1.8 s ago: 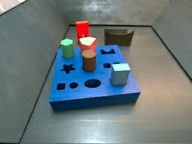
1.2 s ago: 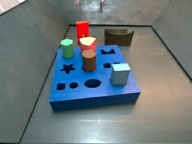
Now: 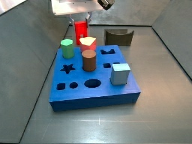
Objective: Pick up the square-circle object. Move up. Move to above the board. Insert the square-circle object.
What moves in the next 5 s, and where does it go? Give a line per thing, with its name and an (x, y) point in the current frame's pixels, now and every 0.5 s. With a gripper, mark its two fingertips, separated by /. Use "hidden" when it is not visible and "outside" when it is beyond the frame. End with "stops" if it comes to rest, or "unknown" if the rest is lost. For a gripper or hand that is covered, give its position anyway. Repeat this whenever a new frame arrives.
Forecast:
red two-legged square-circle peg: (81, 33) (81, 32) (80, 31) (79, 28) (78, 17) (78, 10) (77, 3) hidden hidden hidden hidden
gripper: (86, 28)/(78, 29) (86, 27)/(78, 29) (85, 28)/(77, 29) (84, 23)/(76, 24) (84, 13)/(75, 14) outside outside outside outside outside outside

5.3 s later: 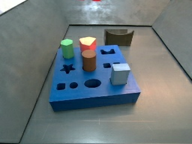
red two-legged square-circle peg: (89, 0) (81, 0) (75, 21) (69, 42) (64, 54) (59, 66) (60, 69) (62, 69) (63, 69) stops
gripper: outside outside (89, 9)/(66, 9) (80, 37)/(60, 39) (68, 53)/(49, 55) (65, 60)/(48, 63) (73, 62)/(57, 65) (73, 63)/(56, 65) (73, 63)/(57, 65) (73, 64)/(57, 64) (74, 62)/(59, 63)

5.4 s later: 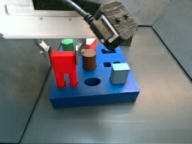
red two-legged square-circle peg: (64, 69) (63, 70) (62, 70) (59, 74) (58, 76) (56, 78) (55, 78) (54, 78) (54, 79) stops
blue board with shaped holes: (92, 75) (91, 74) (90, 73) (89, 75) (88, 76) (88, 80) (88, 82) (87, 81) (86, 80) stops
green hexagonal peg: (68, 48) (67, 48) (65, 47) (62, 49) (62, 49) hidden hidden hidden hidden hidden hidden
salmon-red triangular-topped peg: (88, 45) (87, 45) (84, 44) (82, 46) hidden (90, 48) (92, 49) (90, 48) hidden hidden hidden
brown cylinder peg: (89, 60) (88, 59) (86, 58) (84, 60) (84, 61) (87, 64) (88, 66) (87, 64) (85, 64) (84, 64) (82, 64)
light blue rectangular block: (119, 73) (118, 72) (116, 69) (116, 71) (115, 73) (116, 80) (115, 85) (115, 83) (114, 81) (114, 80) (113, 79)
gripper: (73, 63)/(58, 64) (70, 66)/(55, 68) (71, 65)/(56, 68) (68, 69)/(53, 72) (67, 74)/(52, 75) (65, 76)/(50, 77) (64, 78)/(49, 78) (64, 77)/(49, 78) (63, 76)/(48, 78) (64, 75)/(49, 77) (62, 79)/(47, 81)

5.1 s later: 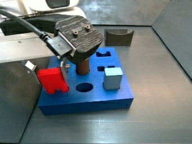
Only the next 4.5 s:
red two-legged square-circle peg: (53, 80) (57, 79) (63, 78) (67, 76) (70, 75) (73, 74) (78, 72) (82, 74) (86, 72) (86, 72)
blue board with shaped holes: (85, 80) (87, 77) (90, 75) (93, 73) (94, 71) (96, 70) (98, 67) (99, 66) (103, 66) (103, 66)
green hexagonal peg: hidden (61, 51) (62, 50) (62, 50) (63, 49) (64, 49) (64, 48) (66, 48) hidden hidden
salmon-red triangular-topped peg: hidden (81, 47) (82, 45) (81, 44) (82, 43) (83, 43) (82, 42) (83, 42) (87, 42) (87, 42)
brown cylinder peg: (82, 64) (83, 62) (85, 60) (87, 59) (88, 57) (90, 57) (91, 54) (92, 54) (96, 53) (96, 53)
light blue rectangular block: (113, 78) (115, 74) (117, 70) (119, 67) (121, 65) (123, 63) (123, 59) (124, 58) (128, 57) (128, 57)
gripper: (62, 79)/(47, 81) (66, 78)/(50, 81) (73, 75)/(58, 80) (74, 74)/(59, 79) (80, 72)/(66, 77) (81, 71)/(68, 76) (85, 68)/(73, 74) (89, 70)/(78, 76) (93, 69)/(81, 74) (92, 68)/(81, 74)

